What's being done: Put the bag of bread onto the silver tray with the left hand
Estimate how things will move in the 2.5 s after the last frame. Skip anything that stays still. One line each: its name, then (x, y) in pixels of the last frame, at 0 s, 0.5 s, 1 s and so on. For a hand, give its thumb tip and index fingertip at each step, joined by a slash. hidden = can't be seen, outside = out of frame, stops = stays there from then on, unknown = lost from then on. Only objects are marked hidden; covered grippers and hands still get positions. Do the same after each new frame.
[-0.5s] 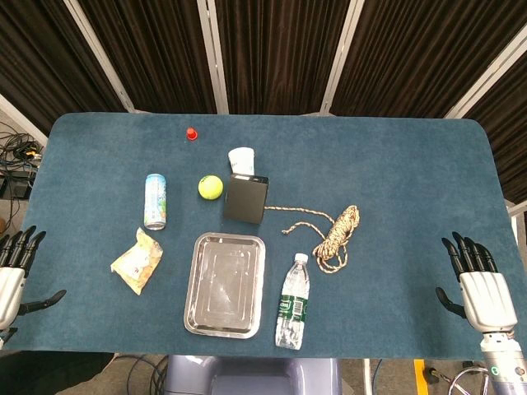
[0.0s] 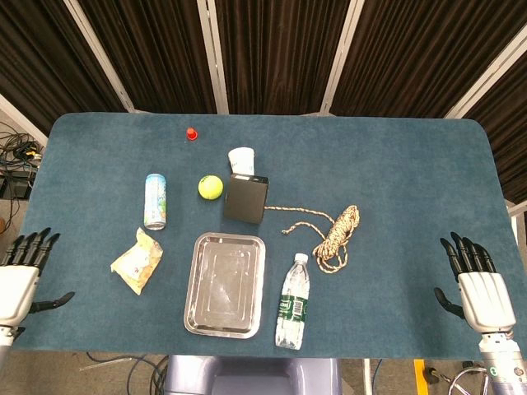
bag of bread: (137, 261) (137, 261) (140, 266) (149, 270) (208, 275) (238, 273)
left robot hand: (73, 293)/(58, 234) (113, 292)/(113, 236) (142, 283)/(139, 246) (157, 283)/(153, 249) (198, 290)/(199, 251) (186, 287)/(194, 230)

